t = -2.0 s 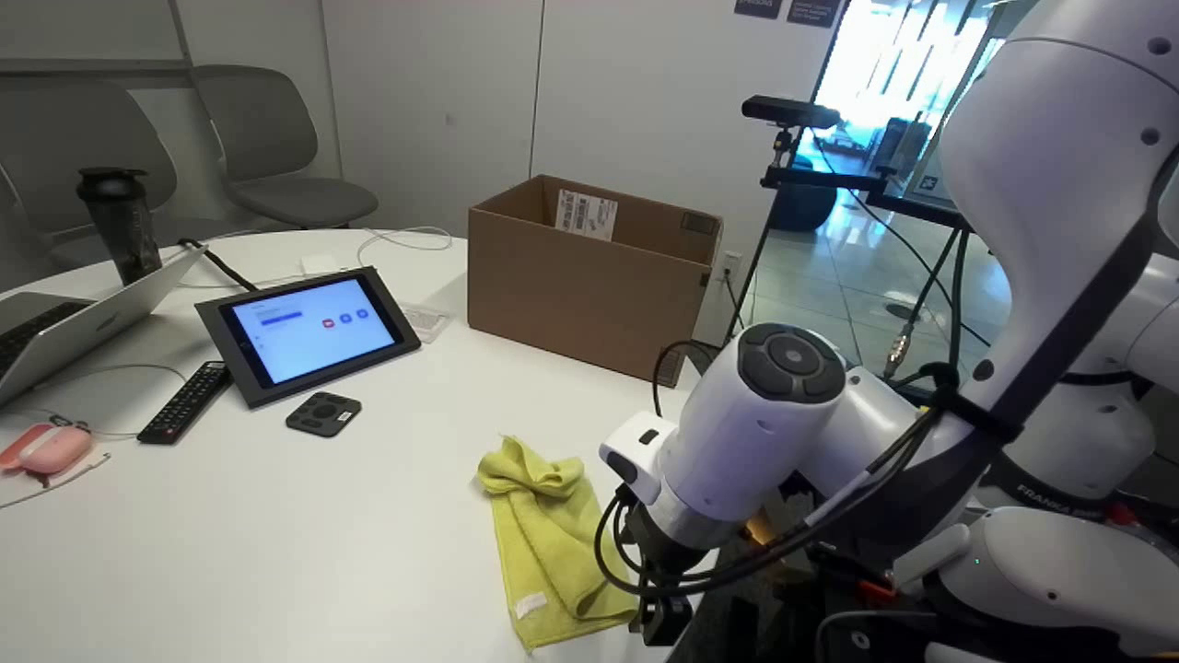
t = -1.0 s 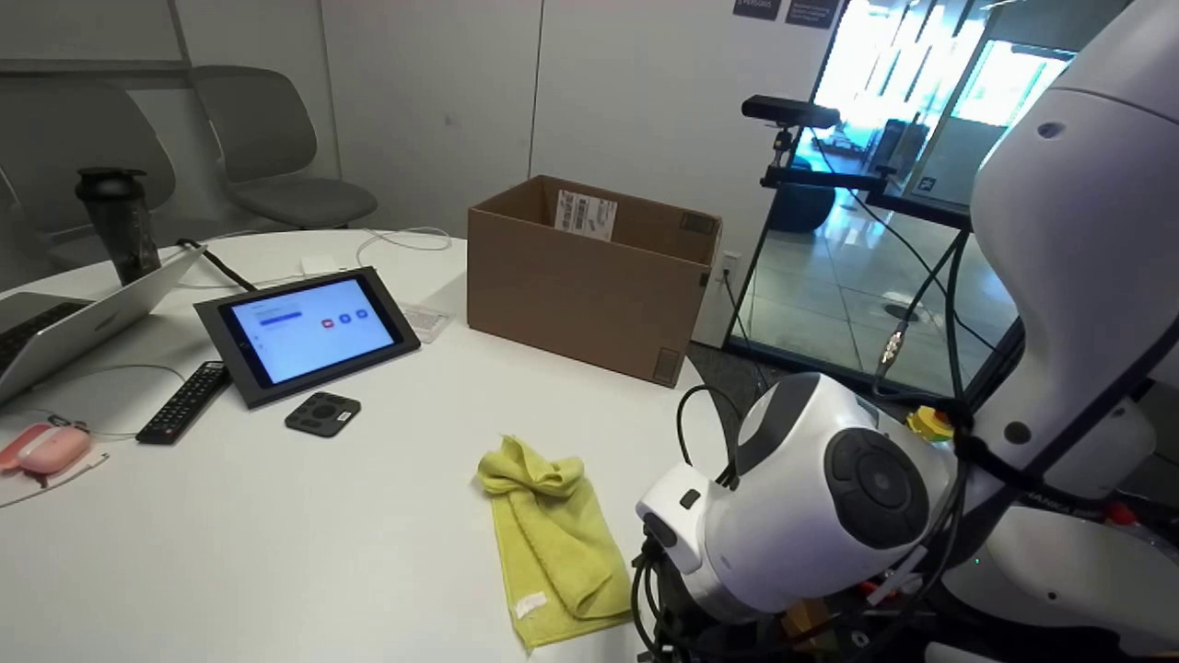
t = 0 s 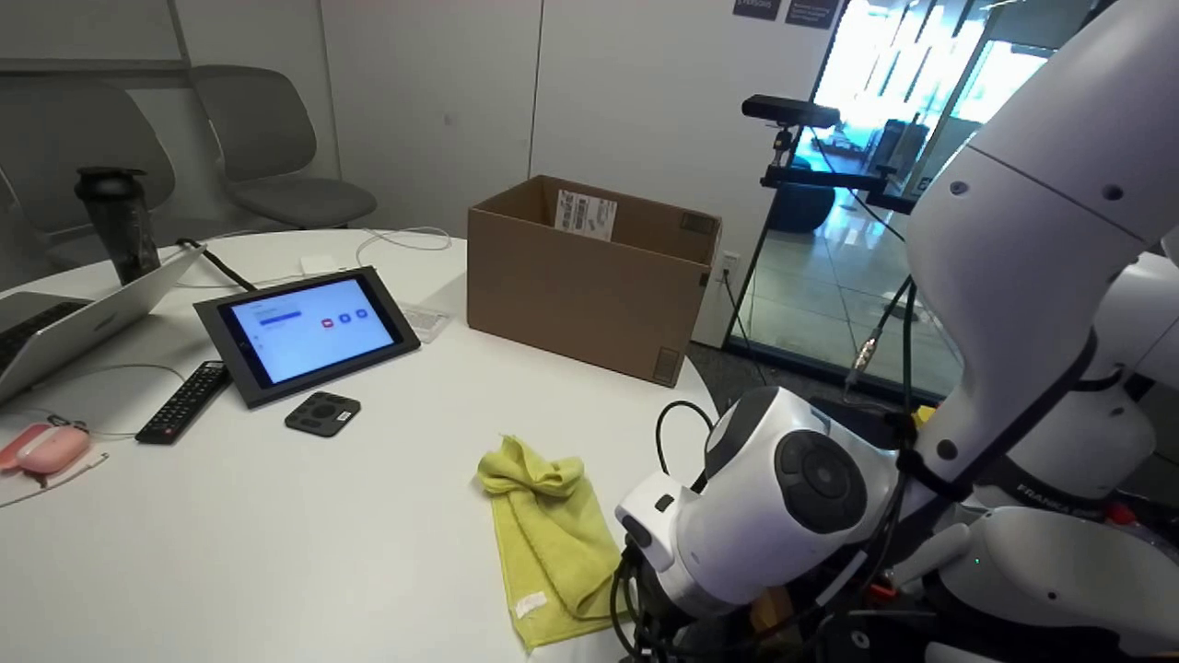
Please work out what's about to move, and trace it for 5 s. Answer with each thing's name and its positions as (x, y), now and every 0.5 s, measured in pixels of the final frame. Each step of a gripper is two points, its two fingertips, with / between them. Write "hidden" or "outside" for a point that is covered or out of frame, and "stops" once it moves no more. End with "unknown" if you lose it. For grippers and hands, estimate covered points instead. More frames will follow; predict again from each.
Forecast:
yellow cloth: (553, 541) (553, 541) (553, 541) (551, 540) (547, 534) (534, 507) (526, 472) (522, 451) stops
gripper: (622, 582)/outside (610, 571)/(614, 651) (603, 586)/(606, 639) (600, 598)/(600, 606) (599, 593)/(599, 599) (580, 535)/(579, 539) (548, 454)/(547, 457) (539, 447)/(537, 450) (535, 448)/(532, 452) (542, 423)/(524, 452) (549, 391)/(523, 433)

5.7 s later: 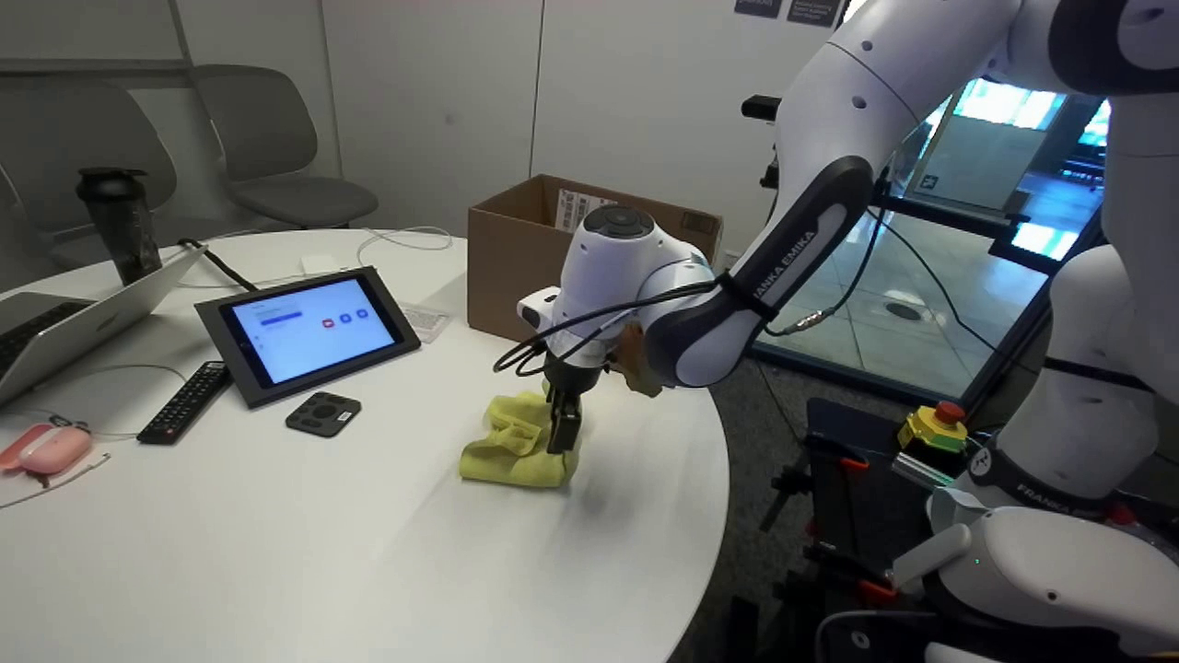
yellow cloth: (521, 440) (521, 442) (520, 445) (519, 444) (518, 435) (518, 414) (518, 383) (517, 336) (526, 263) (548, 210) (573, 187)
gripper: (551, 403)/(554, 450) (548, 405)/(569, 447) (527, 424)/(556, 462) (523, 436)/(554, 471) (525, 440)/(543, 462) (530, 440)/(531, 441) (522, 402)/(522, 403) (513, 349)/(513, 350) (512, 262)/(512, 263) (538, 186)/(538, 186) (570, 146)/(570, 146)

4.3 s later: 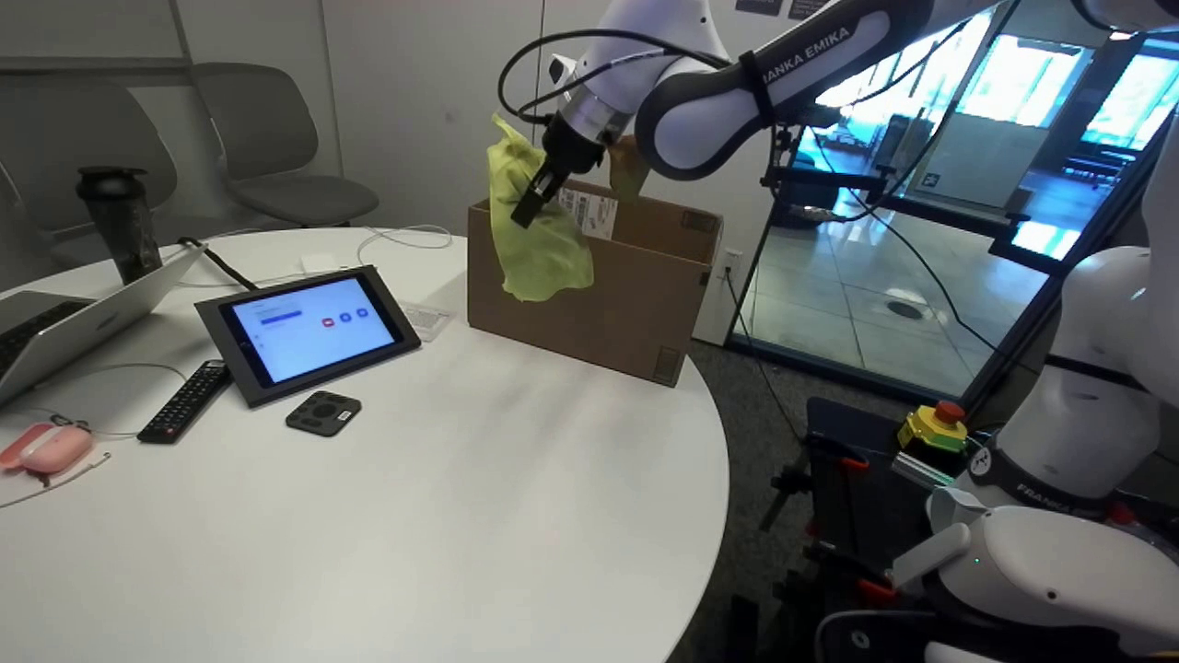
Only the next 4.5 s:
yellow cloth: (536, 221) (561, 198) (587, 175) hidden hidden hidden hidden hidden hidden hidden
gripper: (524, 219)/(524, 219) (554, 159)/(554, 159) (587, 143)/(587, 143) (615, 148)/(611, 148) (653, 155)/(623, 157) (647, 166)/(600, 173) (618, 209)/(572, 223) (634, 228)/(591, 249) (682, 208)/(653, 231) (714, 189)/(694, 209)

